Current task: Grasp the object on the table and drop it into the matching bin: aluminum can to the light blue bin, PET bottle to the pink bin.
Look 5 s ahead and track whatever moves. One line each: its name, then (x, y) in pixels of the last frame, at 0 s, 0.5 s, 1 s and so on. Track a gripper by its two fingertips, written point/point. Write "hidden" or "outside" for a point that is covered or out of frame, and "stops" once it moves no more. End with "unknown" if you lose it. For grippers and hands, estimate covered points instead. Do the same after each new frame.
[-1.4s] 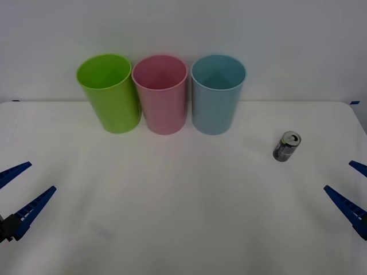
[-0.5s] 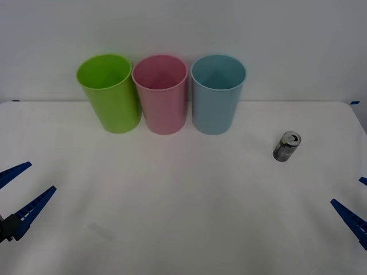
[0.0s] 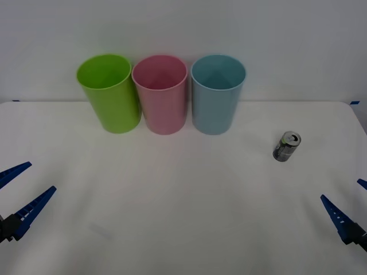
black aluminum soda can: (287, 147) (287, 147) (287, 147) (287, 147) (287, 147) (287, 147) (287, 147) (286, 147) (284, 145) (284, 139) (282, 127)
robot's right gripper: (326, 196)/(360, 181) (312, 192)/(343, 182) (296, 180)/(328, 174) (282, 168)/(313, 165) (274, 156)/(305, 154) (270, 146)/(300, 145) (266, 140)/(296, 139) (271, 141)/(290, 140) (278, 140)/(280, 140) (280, 136)/(282, 135) (275, 122)/(277, 122)

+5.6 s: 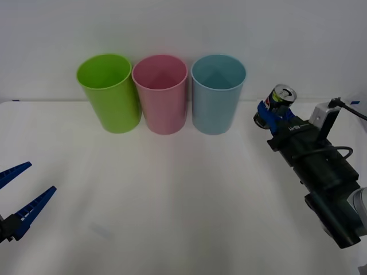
black aluminum soda can: (275, 107) (262, 77) (244, 53) (232, 44) (222, 62) (216, 89) hidden hidden hidden hidden hidden
robot's right gripper: (265, 99)/(268, 99) (251, 69)/(253, 68) (233, 44)/(235, 44) (221, 34)/(223, 34) (215, 36)/(225, 35) (207, 37)/(238, 35) (219, 47)/(250, 45) (231, 65)/(262, 60) (254, 97)/(288, 88) (288, 138)/(327, 127) (302, 167)/(344, 153)

